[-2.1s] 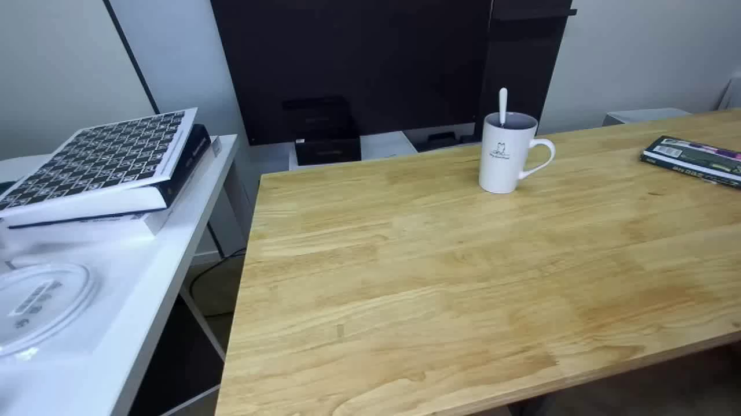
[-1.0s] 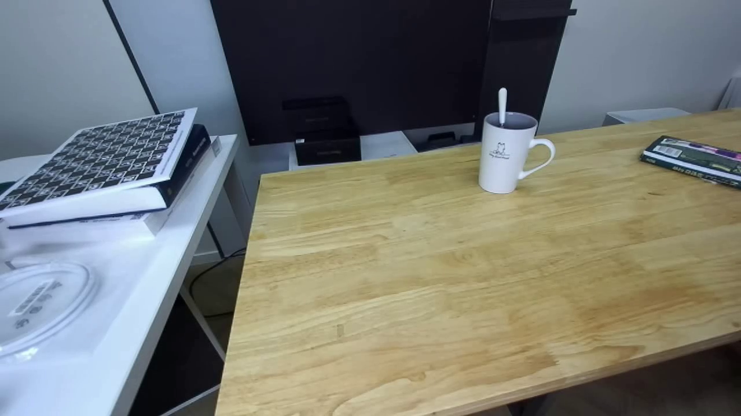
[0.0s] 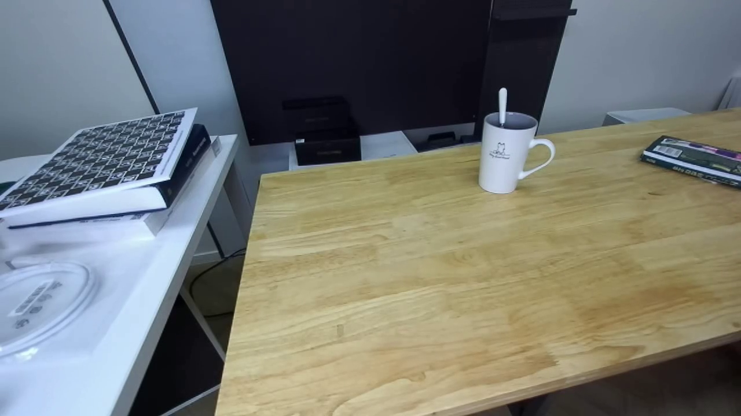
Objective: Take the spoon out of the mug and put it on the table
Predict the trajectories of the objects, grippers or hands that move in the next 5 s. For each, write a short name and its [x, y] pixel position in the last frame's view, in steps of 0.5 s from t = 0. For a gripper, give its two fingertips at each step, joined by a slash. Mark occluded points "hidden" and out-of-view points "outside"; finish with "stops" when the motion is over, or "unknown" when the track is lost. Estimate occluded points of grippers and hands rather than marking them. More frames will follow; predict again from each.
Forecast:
black robot gripper: outside outside outside outside outside outside outside [567, 7]/[582, 24] [545, 33]/[559, 47] [526, 57]/[538, 68] [520, 70]/[529, 79]

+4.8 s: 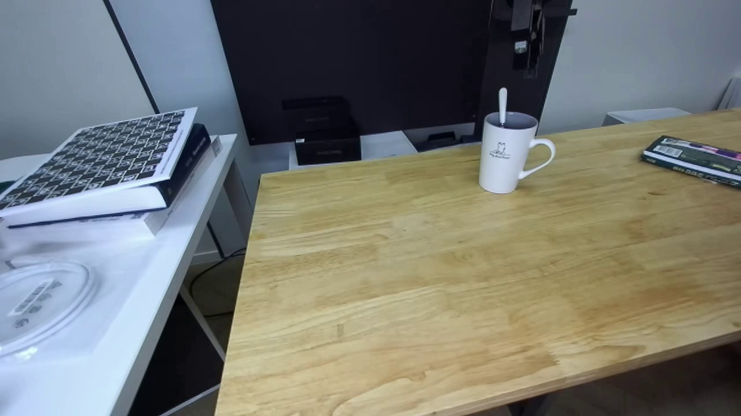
black robot gripper: [520, 68]/[530, 77] [519, 73]/[528, 82] [518, 78]/[526, 87] [519, 83]/[525, 91] [524, 90]/[526, 96] [529, 97]/[528, 101] [531, 102]/[527, 105] [523, 105]/[521, 107] [516, 107]/[515, 109] [510, 109]/[510, 111] [507, 106]/[507, 108]

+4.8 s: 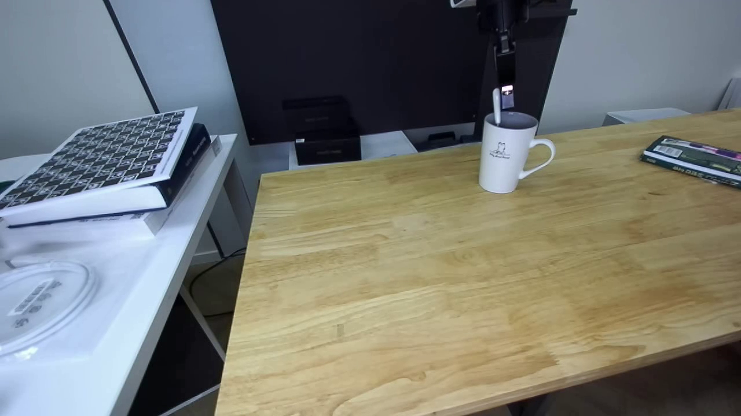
metal spoon with white handle: [500, 139] [499, 139] [500, 139] [500, 139] [498, 136] [494, 95] [507, 51] [545, 47] [570, 105] [579, 144] [576, 161]
black robot gripper: [508, 109]/[508, 110] [504, 101]/[505, 105] [501, 98]/[502, 102] [501, 99]/[500, 101] [498, 98]/[496, 98] [494, 55]/[492, 57] outside [557, 8]/[553, 13] [564, 67]/[560, 69] [569, 108]/[565, 108] [547, 101]/[551, 99]

